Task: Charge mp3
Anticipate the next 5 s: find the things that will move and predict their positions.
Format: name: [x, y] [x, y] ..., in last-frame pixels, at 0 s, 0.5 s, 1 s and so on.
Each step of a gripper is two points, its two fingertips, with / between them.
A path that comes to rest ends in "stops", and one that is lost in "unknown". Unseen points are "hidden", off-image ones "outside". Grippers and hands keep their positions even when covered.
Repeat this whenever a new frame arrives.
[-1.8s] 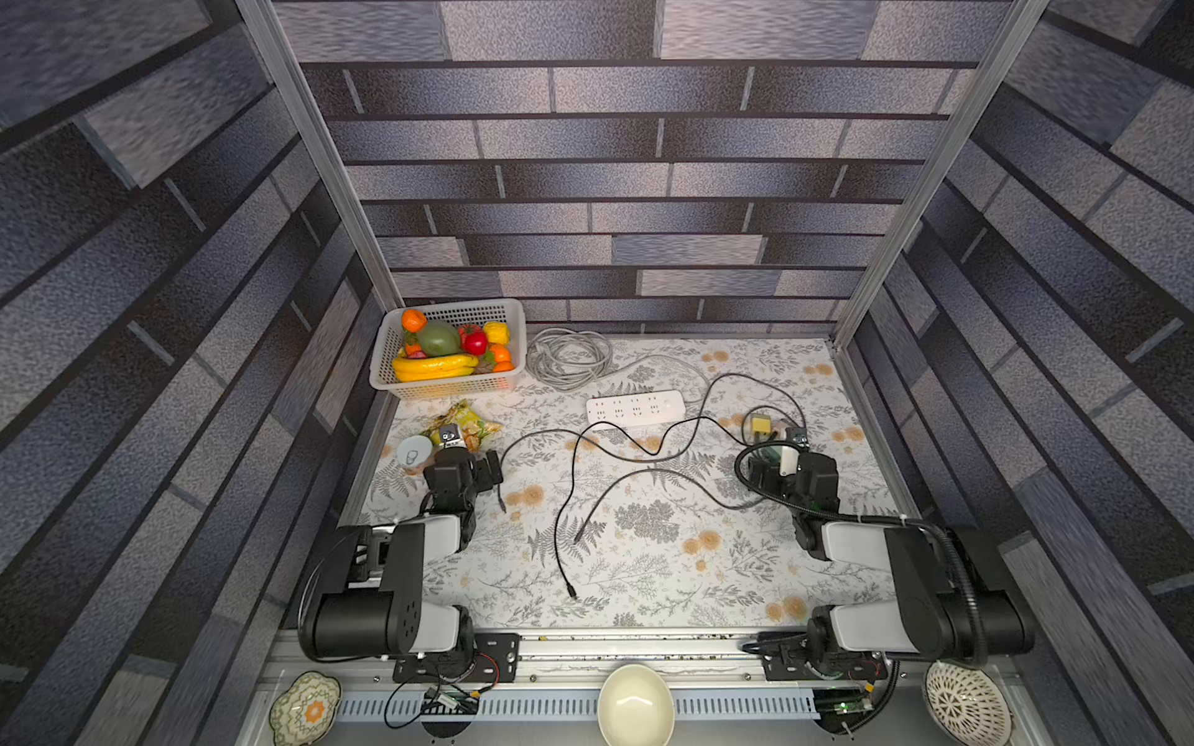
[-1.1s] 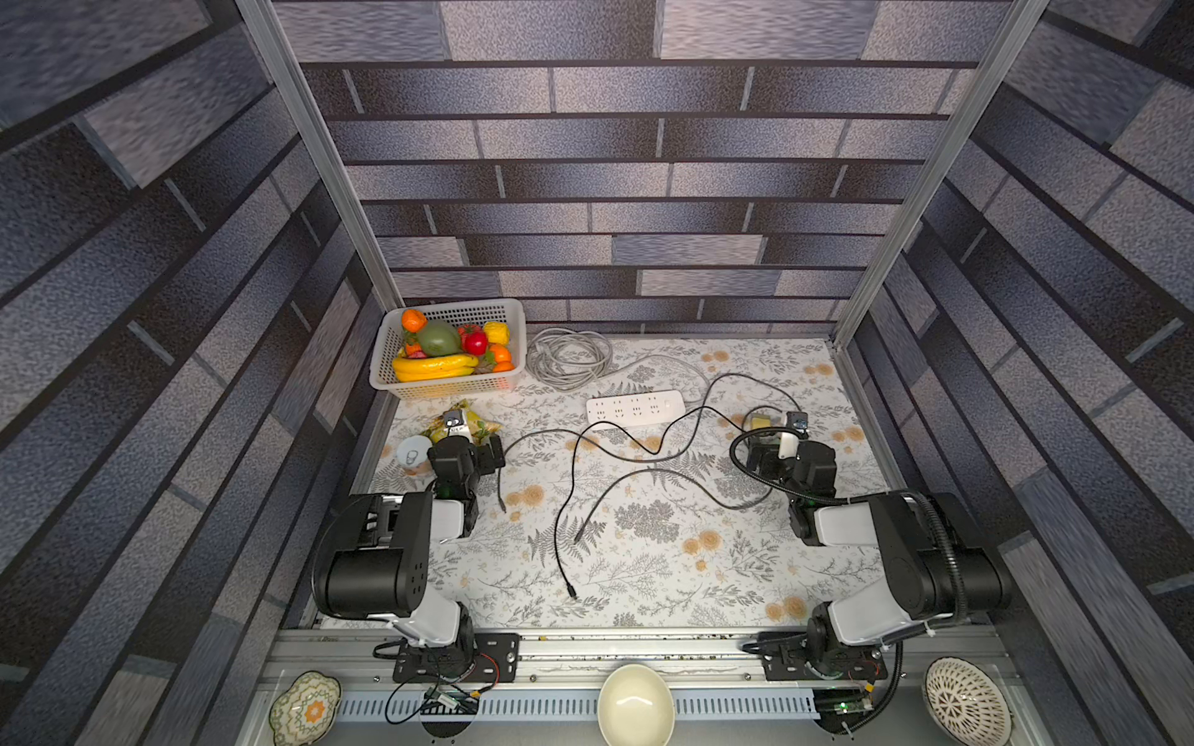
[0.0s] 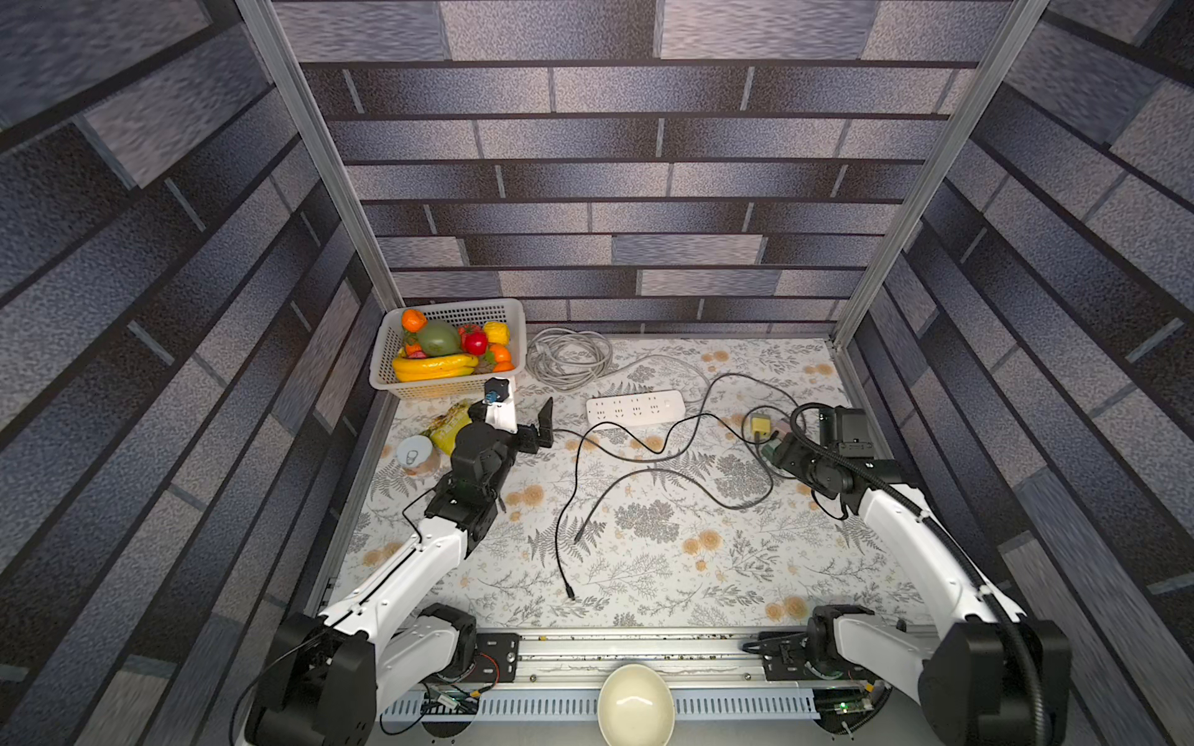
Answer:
mint green charger: [770, 451] [770, 451] [770, 451] [777, 448] [787, 407] [782, 367] [772, 329] [771, 342] [754, 333] [762, 266] [784, 245]
yellow charger: [761, 425] [761, 425] [761, 425] [761, 425] [752, 430] [746, 406] [742, 375] [745, 374] [743, 382] [716, 376] [705, 367]
grey charging cable: [644, 433] [644, 433] [644, 433] [644, 433] [666, 421] [672, 414] [672, 409] [672, 412] [667, 412] [676, 390] [690, 371]
dark grey charging cable: [698, 477] [698, 477] [698, 477] [698, 477] [692, 457] [701, 428] [715, 400] [726, 391] [722, 389] [723, 366] [729, 353]
robot's left gripper: [503, 394]/[551, 401] [529, 411]/[576, 425] [522, 418]/[570, 432] [522, 419]/[569, 433] [586, 406]/[627, 428] [628, 345]/[663, 365] [613, 359]/[649, 373] [601, 368]/[637, 381] [596, 374]/[633, 387] [612, 384]/[648, 399] [618, 377]/[654, 393]
robot's right gripper: [777, 450]/[811, 471] [754, 444]/[781, 464] [764, 442]/[789, 463] [773, 446]/[788, 457] [788, 399]/[803, 410] [764, 283]/[778, 288] [767, 215]/[784, 221] [767, 348]/[783, 357] [748, 416]/[760, 428] [783, 198]/[789, 209] [775, 236]/[775, 253]

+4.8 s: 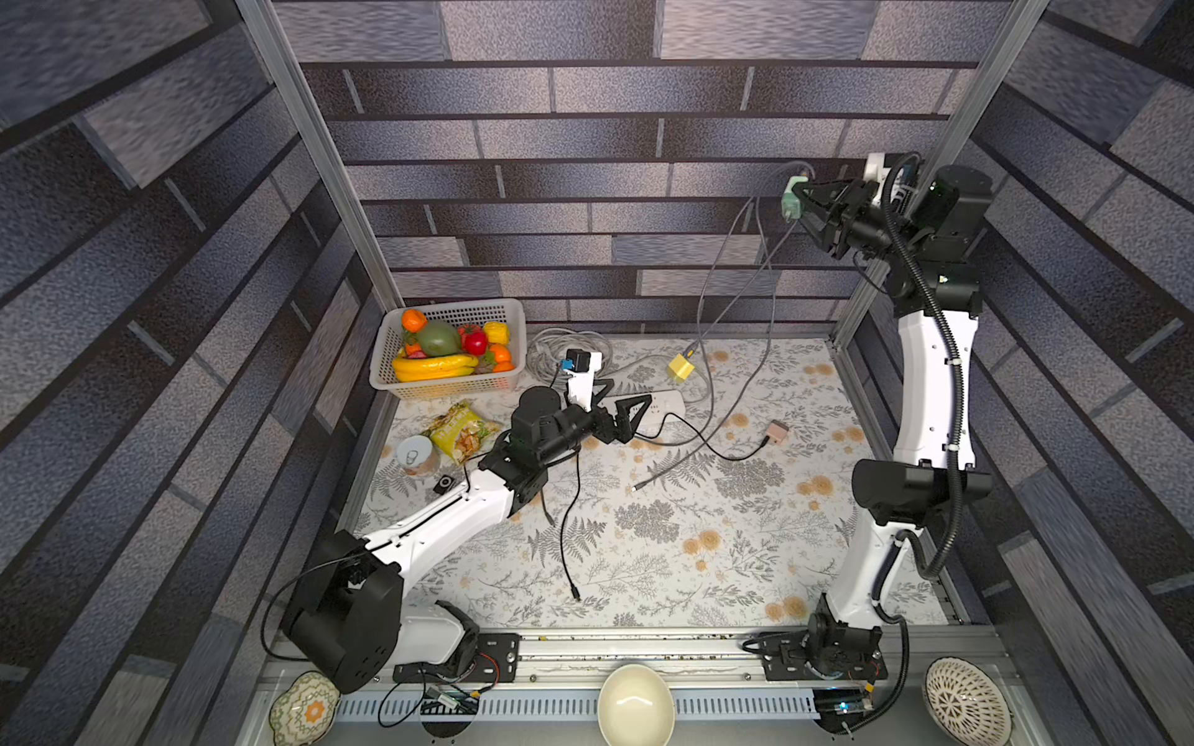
mint green charger: [793, 196] [771, 318] [750, 440] [763, 442] [759, 431] [752, 435] [750, 433] [742, 426] [735, 418] [694, 405] [694, 405]
yellow charger: [681, 367] [741, 366] [800, 364] stops
grey charging cable: [694, 360] [683, 387] [672, 414] stops
dark grey charging cable: [729, 339] [729, 373] [729, 407] stops
robot's left gripper: [614, 383]/[650, 398] [622, 373]/[658, 388] [645, 374]/[679, 389] [700, 394]/[726, 401] [723, 427]/[744, 434] [727, 436]/[754, 446] [734, 434]/[759, 440] [746, 428]/[758, 430] [729, 422]/[736, 423] [687, 410]/[695, 409] [685, 411]/[693, 411]
robot's right gripper: [795, 187]/[793, 205] [768, 297]/[772, 314] [746, 429]/[755, 443] [759, 432]/[770, 442] [754, 424]/[763, 436] [748, 427]/[758, 439] [747, 426]/[755, 439] [745, 417]/[753, 430] [740, 418]/[756, 442] [752, 419]/[775, 429] [735, 424]/[754, 431]

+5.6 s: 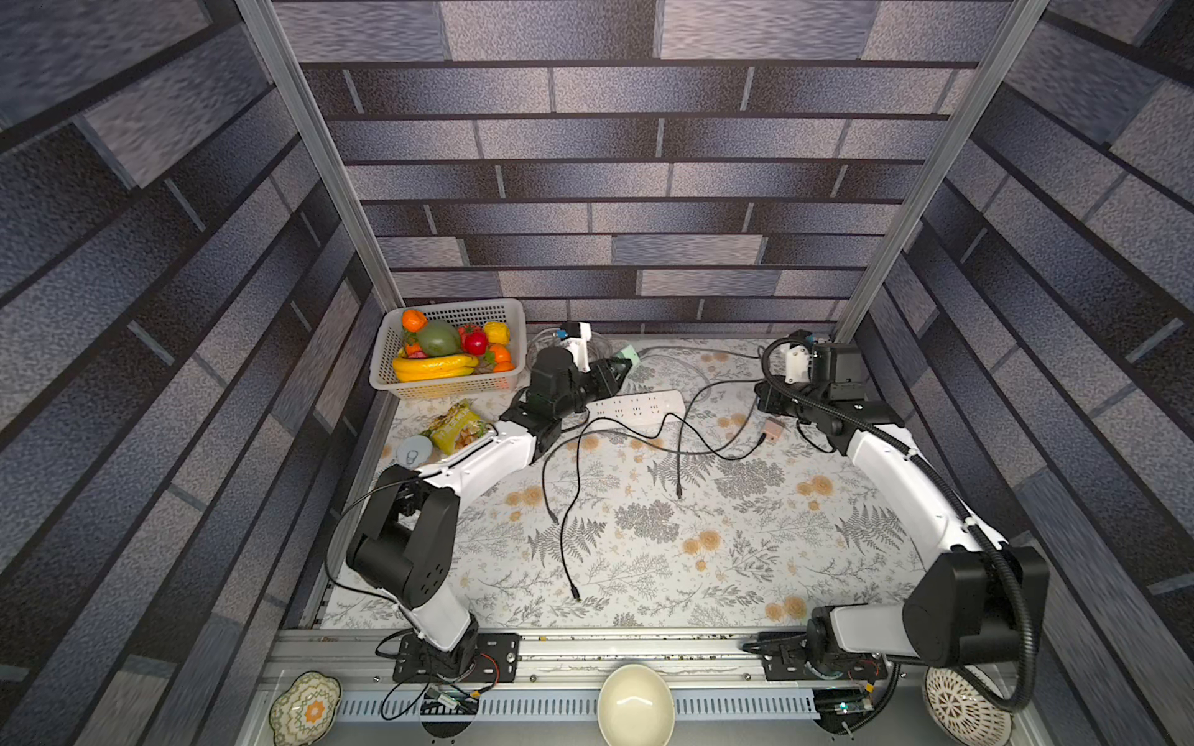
mint green charger: [629, 356] [481, 252] [387, 195] [293, 138] [244, 112] [263, 131] [282, 149] [282, 151] [300, 196] [341, 237] [406, 267]
pink charger: [774, 429] [774, 429] [749, 435] [724, 442] [709, 446] hidden hidden hidden [709, 446] stops
grey charging cable: [657, 407] [625, 371] [574, 336] [523, 301] [495, 281] [502, 283] [509, 285] [509, 285] [537, 283] [616, 196] [626, 195]
black charging cable: [632, 466] [632, 466] [620, 470] [608, 473] [601, 476] stops
robot's left gripper: [622, 366]/[631, 363] [482, 264]/[493, 259] [336, 118]/[355, 112] [216, 119]/[235, 108] [273, 155]/[291, 149] [283, 166]/[300, 162] [284, 170]/[300, 165] [284, 171]/[300, 166] [302, 212]/[318, 207] [346, 251]/[356, 246] [411, 273]/[421, 269]
robot's right gripper: [759, 387]/[760, 388] [841, 373]/[842, 373] [850, 384]/[851, 384] [860, 398]/[861, 399] [766, 354]/[792, 370] [672, 378]/[691, 375] [619, 419]/[635, 410] [605, 438]/[621, 423] [625, 372]/[626, 371] [744, 199]/[745, 199] [699, 149]/[700, 149]

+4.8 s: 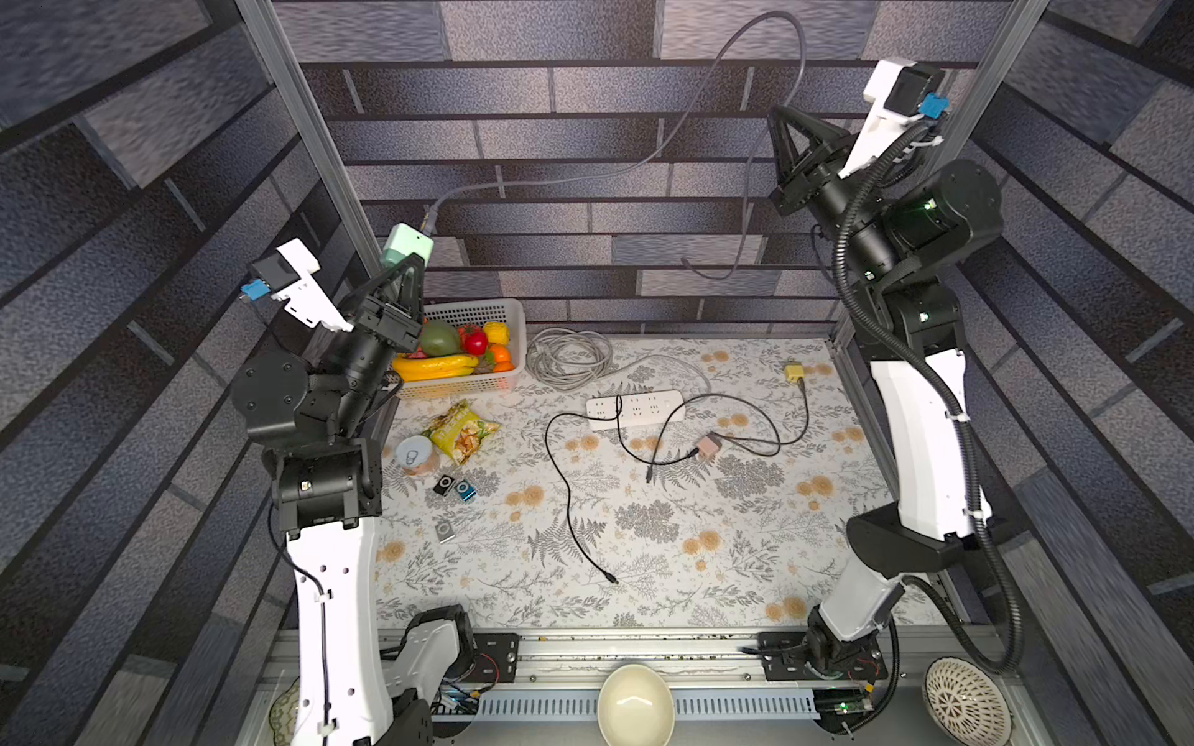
mint green charger: [407, 248] [405, 295] [340, 300] [382, 297] [409, 303] [489, 288] [590, 333] [636, 360] [641, 366] [640, 376] [642, 389]
pink charger: [709, 446] [709, 446] [709, 446] [709, 446] [731, 443] [761, 449] [767, 451] [767, 451] hidden hidden [767, 453]
grey charging cable: [668, 140] [563, 278] [481, 358] [492, 361] [502, 362] [534, 345] [581, 354] [614, 358] [621, 359] [625, 363] [637, 367]
black charging cable: [599, 470] [599, 470] [599, 470] [599, 468] [632, 435] [718, 402] [748, 397] [780, 397] stops
robot's left gripper: [405, 261]/[415, 258] [402, 307]/[413, 300] [342, 314]/[355, 304] [390, 305]/[405, 299] [399, 318]/[414, 312] [485, 295]/[498, 294] [589, 341]/[599, 344] [630, 366]/[640, 375] [635, 367]/[646, 378] [639, 375]/[649, 385] [641, 385]/[648, 398]
robot's right gripper: [775, 111]/[776, 111] [629, 255]/[636, 256] [668, 344]/[693, 347] [611, 421]/[629, 420] [649, 398]/[650, 398] [789, 346]/[820, 362] [708, 351]/[726, 361] [663, 358]/[665, 369] [648, 367]/[651, 378] [645, 368]/[649, 376] [644, 378]/[649, 384]

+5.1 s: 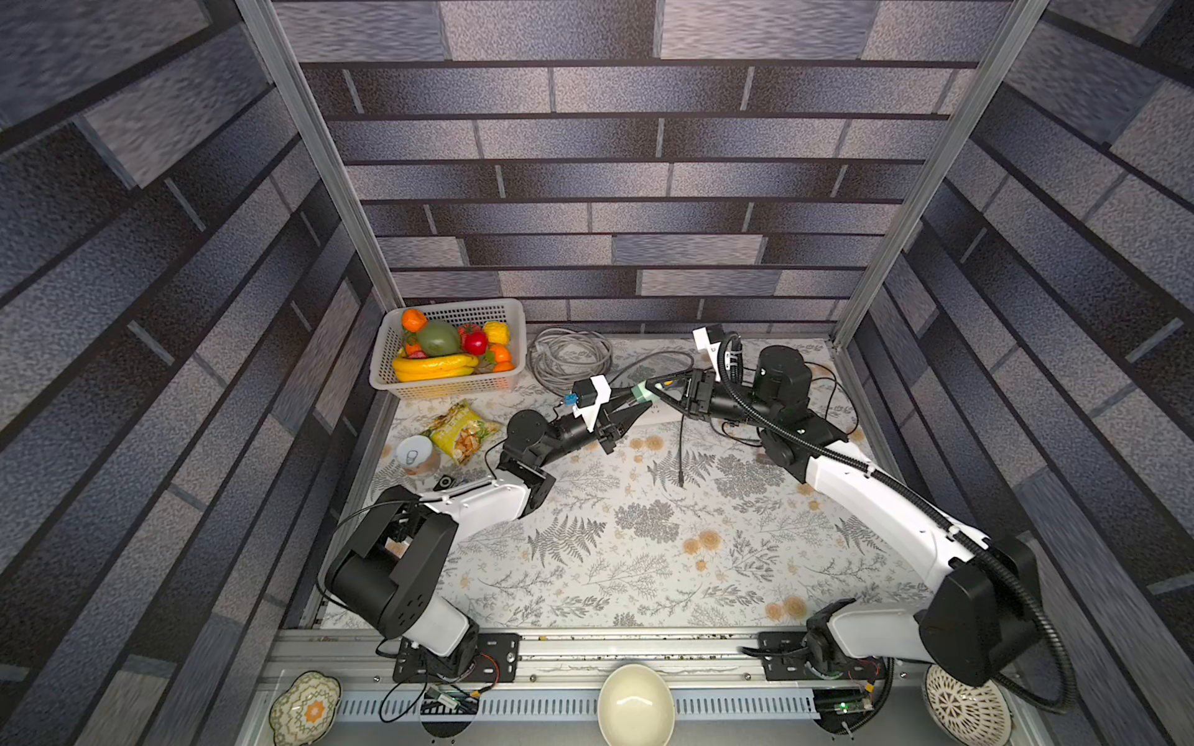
robot's left gripper: [641, 388]/[648, 400] [644, 392]/[651, 405] [613, 389]/[640, 425] [494, 389]/[542, 390] [485, 430]/[533, 424] stops
robot's right gripper: [647, 383]/[652, 388] [651, 389]/[653, 395] [651, 390]/[656, 393] [618, 380]/[634, 377] [591, 392]/[607, 388] stops

